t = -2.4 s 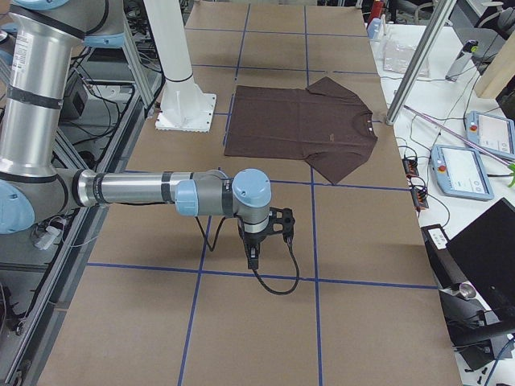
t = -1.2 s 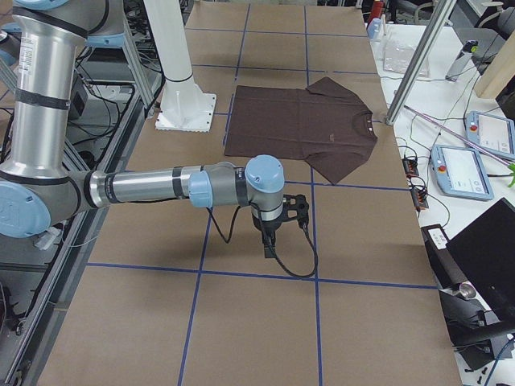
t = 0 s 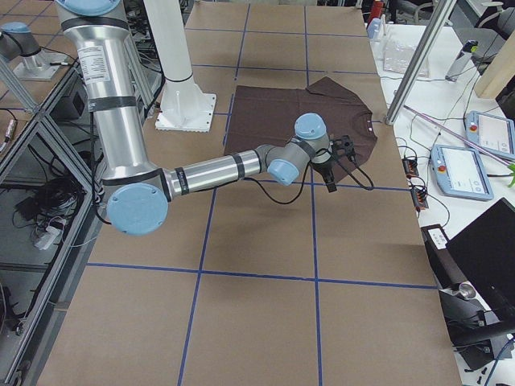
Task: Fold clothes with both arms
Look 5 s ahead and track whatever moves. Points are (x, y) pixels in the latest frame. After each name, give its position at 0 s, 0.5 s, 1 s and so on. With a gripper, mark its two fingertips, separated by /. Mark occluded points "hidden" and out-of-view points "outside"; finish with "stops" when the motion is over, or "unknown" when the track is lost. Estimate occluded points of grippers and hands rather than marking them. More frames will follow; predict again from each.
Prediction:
robot's right gripper: (329, 168)/(335, 187) (333, 165)/(336, 180) (333, 170)/(335, 183) (334, 174)/(336, 186) (334, 174)/(336, 186) (335, 177)/(336, 184) (338, 172)/(338, 172) (339, 146)/(339, 147) (334, 133)/(334, 133) (333, 129)/(333, 134) (337, 118)/(341, 132)

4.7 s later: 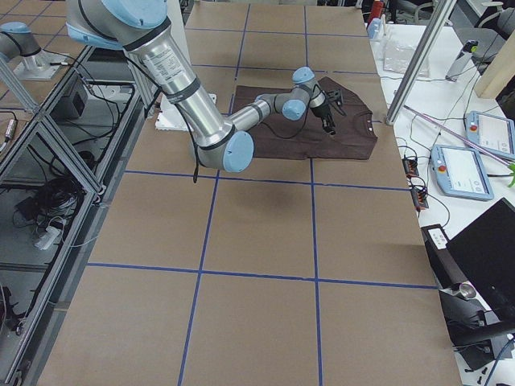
robot's left gripper: outside outside/(305, 2) (319, 24)/(317, 29) (327, 60)/(328, 64) (328, 73)/(329, 77) (329, 76)/(330, 80) (328, 78)/(328, 82) (327, 79)/(328, 83) (328, 81)/(328, 81) (330, 87)/(330, 88) (328, 95)/(328, 95)
robot's right gripper: (335, 122)/(336, 131) (338, 124)/(344, 140) (333, 154)/(343, 174) (330, 159)/(339, 179) stops

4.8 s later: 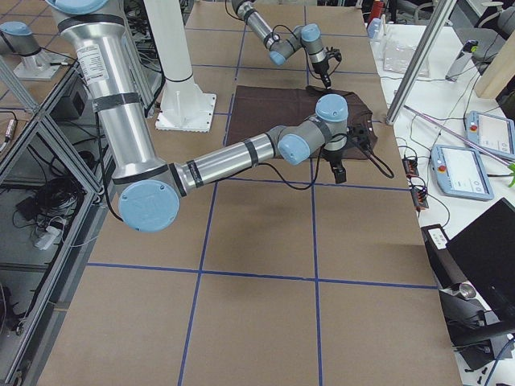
robot's left gripper: (329, 94)/(329, 94) (327, 96)/(327, 96) (327, 96)/(328, 98) (322, 87)/(325, 95) (294, 84)/(294, 91) (264, 86)/(264, 92) (246, 86)/(247, 92) (242, 87)/(243, 93) (241, 87)/(242, 93) (240, 88)/(240, 93) (239, 92)/(239, 92)
robot's right gripper: (329, 162)/(338, 182) (329, 162)/(338, 182) (330, 161)/(339, 181) (322, 148)/(327, 168) (287, 128)/(286, 146) (255, 126)/(251, 142) (243, 127)/(238, 143) stops

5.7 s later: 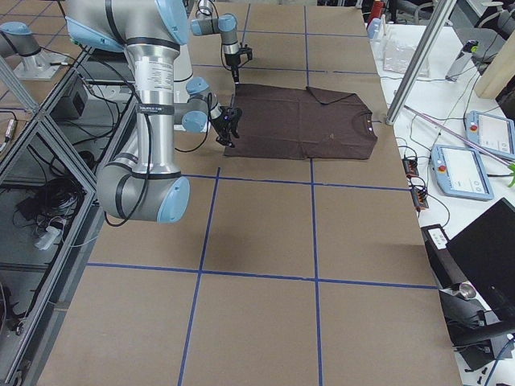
dark brown T-shirt: (299, 123) (299, 123) (299, 123) (298, 123) (295, 121) (291, 119) (289, 117) (288, 115) (292, 116) (298, 117) (303, 117)
robot's left gripper: (238, 90)/(238, 90) (238, 90)/(238, 90) (237, 89)/(237, 90) (237, 89)/(237, 90) (237, 89)/(237, 89) (235, 83)/(235, 83) (223, 55)/(223, 55) (245, 50)/(245, 50) (283, 46)/(283, 47) (307, 64)/(307, 64) (318, 77)/(318, 78)
robot's right gripper: (237, 139)/(233, 148) (233, 147)/(229, 155) (231, 150)/(227, 157) (230, 151)/(227, 159) (229, 155)/(229, 155) (229, 145)/(229, 146) (217, 118)/(217, 118) (239, 108)/(239, 108) (287, 111)/(287, 112) (317, 122)/(317, 123) (333, 141)/(333, 141)

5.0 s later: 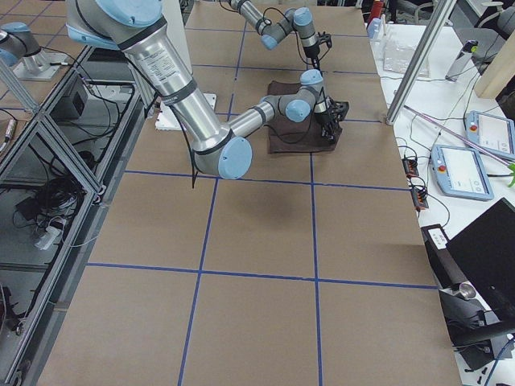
dark brown T-shirt: (303, 117) (304, 118) (304, 118) (304, 118) (304, 118) (304, 118) (306, 115) (310, 109) (314, 103) (325, 99) (333, 96)
robot's left gripper: (318, 77)/(318, 77) (321, 84)/(321, 85) (319, 78)/(318, 84) (299, 72)/(297, 80) (279, 80)/(279, 86) (274, 85)/(273, 89) (272, 88)/(272, 89) (279, 85)/(279, 85) (314, 71)/(314, 72) (343, 72)/(343, 72) (346, 59)/(346, 63)
robot's right gripper: (333, 140)/(333, 140) (334, 149)/(333, 150) (332, 141)/(330, 149) (326, 132)/(324, 148) (325, 132)/(324, 147) (325, 132)/(324, 148) (325, 132)/(324, 148) (325, 133)/(323, 149) (325, 133)/(323, 149) (324, 128)/(323, 144) (322, 119)/(320, 134)

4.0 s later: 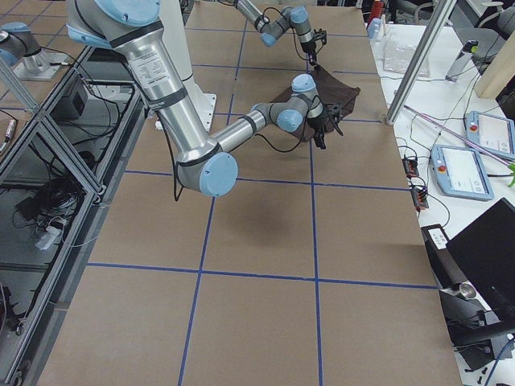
dark brown T-shirt: (315, 103) (326, 99) (333, 96) (333, 96) (333, 96) (333, 96) (333, 96) (333, 96) (332, 96) (329, 96) (326, 97)
robot's left gripper: (315, 71)/(315, 72) (344, 72)/(344, 72) (346, 58)/(345, 63) (339, 52)/(336, 62) stops
robot's right gripper: (325, 133)/(323, 149) (324, 128)/(323, 144) (322, 118)/(320, 134) (329, 104)/(326, 116) (326, 109)/(324, 116) (324, 116)/(323, 122) (323, 119)/(321, 125) (322, 120)/(320, 126) (320, 121)/(319, 126) (319, 122)/(319, 123) (312, 116)/(311, 116)

